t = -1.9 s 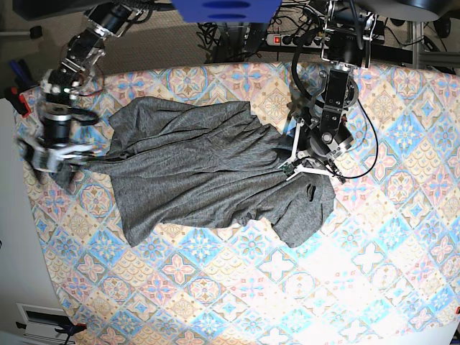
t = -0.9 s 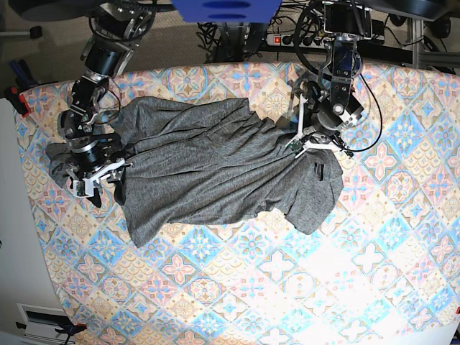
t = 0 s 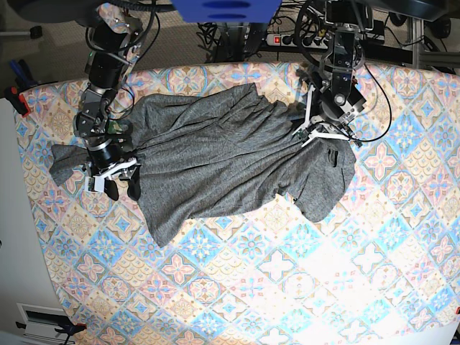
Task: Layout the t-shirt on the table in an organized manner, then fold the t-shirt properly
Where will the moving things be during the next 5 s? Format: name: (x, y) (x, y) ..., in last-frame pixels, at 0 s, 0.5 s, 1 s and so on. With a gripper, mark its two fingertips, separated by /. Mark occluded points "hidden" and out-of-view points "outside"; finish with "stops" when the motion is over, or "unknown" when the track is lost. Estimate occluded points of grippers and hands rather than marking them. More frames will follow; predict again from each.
grey t-shirt: (214, 157) (214, 157) (208, 160) (195, 166) (182, 173) (183, 172) (176, 175) (176, 175) (176, 175) (181, 171) (187, 164)
robot's left gripper: (324, 125)/(323, 124) (319, 140)/(318, 139) (317, 154)/(316, 153) (312, 147)/(311, 146) (311, 158)/(310, 157) (308, 152)/(307, 151) (327, 146)/(306, 129) (319, 189)/(295, 173) (254, 200)/(236, 181) (252, 145)/(244, 135) (290, 109)/(288, 107)
robot's right gripper: (130, 177)/(113, 176) (152, 171)/(134, 173) (121, 182)/(120, 182) (77, 181)/(76, 181) (72, 180)/(71, 179) (71, 179)/(71, 179) stops

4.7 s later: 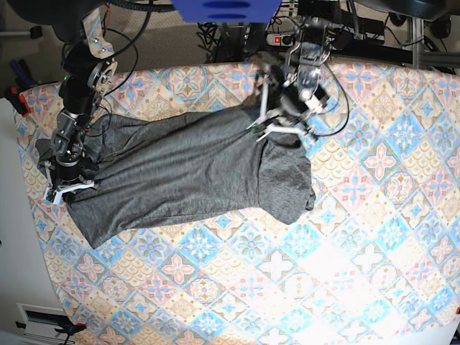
robot's left gripper: (269, 118)/(267, 116) (303, 113)/(301, 112) (326, 97)/(321, 93) (339, 114)/(329, 109) (331, 212)/(321, 208) (283, 198)/(275, 193) (281, 232)/(273, 229) (336, 238)/(328, 238) (337, 280)/(328, 280) (321, 241)/(311, 238) (263, 167)/(254, 158)
robot's right gripper: (69, 176)/(69, 176) (70, 176)/(69, 176) (70, 173)/(69, 173) (69, 173)/(69, 173) (69, 173)/(68, 172) (69, 173)/(68, 172) (71, 174)/(62, 170) (71, 174)/(60, 169) (60, 180)/(49, 176) (42, 203)/(26, 197) (55, 146)/(40, 141)

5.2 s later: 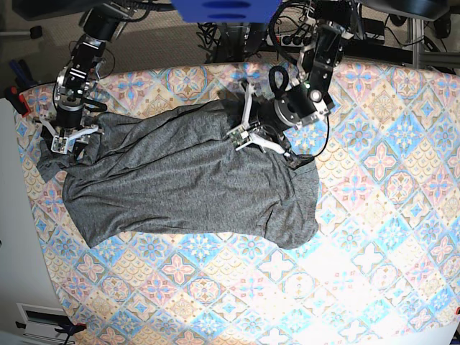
robot's left gripper: (237, 143)/(230, 133) (265, 118)/(261, 108) (276, 114)/(271, 104) (258, 127)/(252, 117) (258, 128)/(252, 118) (258, 128)/(252, 117) (258, 128)/(252, 117) (258, 128)/(253, 117) (258, 128)/(252, 117) (224, 160)/(216, 149) (270, 151)/(257, 124)
robot's right gripper: (61, 135)/(45, 130) (45, 120)/(31, 113) (72, 122)/(57, 116) (75, 131)/(60, 125) (97, 128)/(82, 122) (91, 115)/(78, 108) (110, 119)/(96, 113) (102, 111)/(101, 110) (74, 102)/(73, 101) stops

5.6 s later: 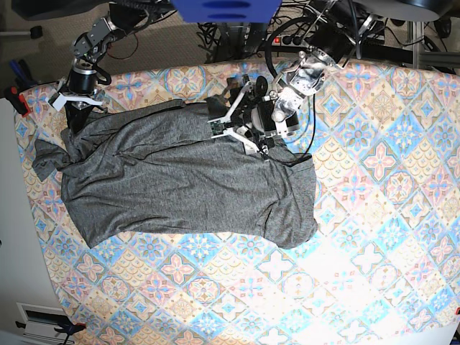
grey t-shirt: (184, 173) (184, 172) (183, 167) stops
robot's left gripper: (230, 130)/(223, 105) (241, 122)/(240, 119) (281, 116)/(279, 114) (298, 125)/(297, 123) (297, 116)/(296, 115) (294, 114)/(291, 108) (293, 127)/(288, 117) (284, 137)/(278, 127) (301, 189)/(292, 181) (290, 153)/(282, 145) (312, 125)/(305, 117)
robot's right gripper: (76, 101)/(75, 100) (76, 101)/(75, 100) (59, 92)/(58, 91) (51, 92)/(50, 91) (49, 92)/(47, 91) (53, 95)/(48, 91) (62, 101)/(53, 95) (46, 111)/(34, 102) (55, 121)/(42, 113) (49, 121)/(36, 115) (46, 141)/(33, 135)

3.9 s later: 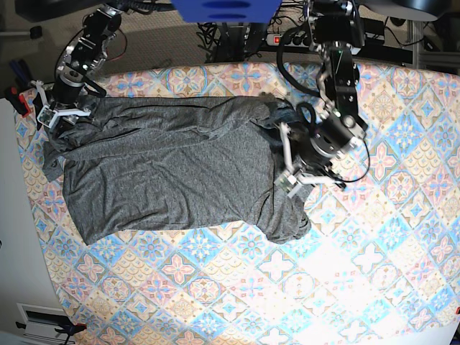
robot's left gripper: (291, 183)/(282, 175) (303, 169)/(294, 162) (310, 120)/(303, 112) (298, 132)/(290, 124) (290, 155)/(280, 148) (323, 198)/(313, 192) (319, 171)/(310, 166) (327, 162)/(318, 156) (327, 142)/(318, 136) (332, 197)/(322, 191) (332, 223)/(318, 223)
robot's right gripper: (47, 114)/(35, 106) (54, 114)/(41, 108) (46, 138)/(33, 131) (47, 140)/(34, 133) (47, 140)/(34, 133) (61, 177)/(47, 171) (61, 184)/(49, 179) (74, 196)/(62, 191) (83, 202)/(70, 200) (89, 200)/(75, 200) (88, 195)/(75, 194)

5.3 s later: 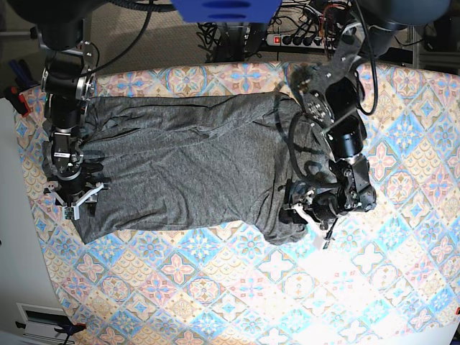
robot's left gripper: (311, 221)/(297, 222) (290, 220)/(289, 221) (279, 216)/(278, 215) (277, 209)/(276, 209) (286, 212)/(285, 211) (296, 199)/(295, 198) (298, 196)/(296, 196) (303, 194)/(301, 194) (300, 196)/(299, 195) (280, 218)/(278, 217) (280, 211)/(278, 210)
robot's right gripper: (88, 194)/(75, 194) (88, 194)/(76, 194) (83, 194)/(83, 194) (68, 179)/(68, 179) (58, 189)/(58, 189) (68, 196)/(50, 193) (82, 195)/(67, 189) (92, 194)/(76, 192) (87, 192)/(87, 192) (81, 182)/(81, 182) (55, 190)/(55, 190)

